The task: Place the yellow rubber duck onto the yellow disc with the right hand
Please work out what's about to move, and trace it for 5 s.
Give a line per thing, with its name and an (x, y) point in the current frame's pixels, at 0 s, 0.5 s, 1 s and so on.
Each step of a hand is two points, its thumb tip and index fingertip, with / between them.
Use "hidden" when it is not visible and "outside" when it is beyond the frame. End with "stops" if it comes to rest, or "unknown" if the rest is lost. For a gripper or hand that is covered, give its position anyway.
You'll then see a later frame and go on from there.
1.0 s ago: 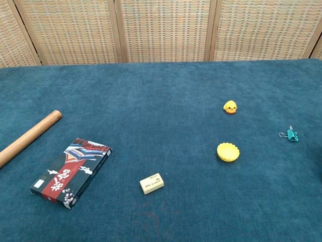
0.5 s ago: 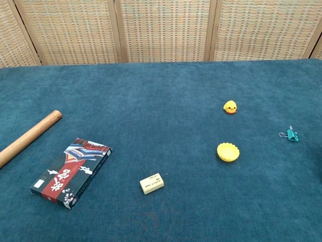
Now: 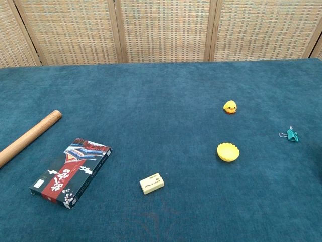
yellow rubber duck: (230, 107) (230, 107) (230, 107) (230, 107) (230, 107) (230, 107) (230, 107) (231, 109) (228, 105) (230, 112) (230, 128)
five-fingered robot hand: outside outside (276, 82)/(263, 54) (241, 98)/(233, 80) (232, 108)/(225, 93) (233, 111)/(226, 98) (233, 114)/(228, 102) (231, 116)/(227, 105) (228, 112)/(224, 100) (231, 121)/(225, 108) (232, 138)/(224, 122)

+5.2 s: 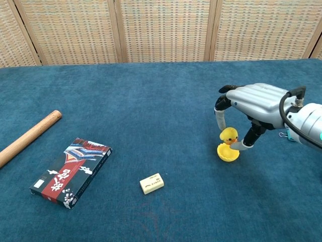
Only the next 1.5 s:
yellow rubber duck: (229, 136) (227, 144) (228, 149) (228, 150)
five-fingered robot hand: (231, 146)/(223, 129) (228, 154)/(221, 138) (229, 157)/(217, 138) (242, 139)/(224, 112)

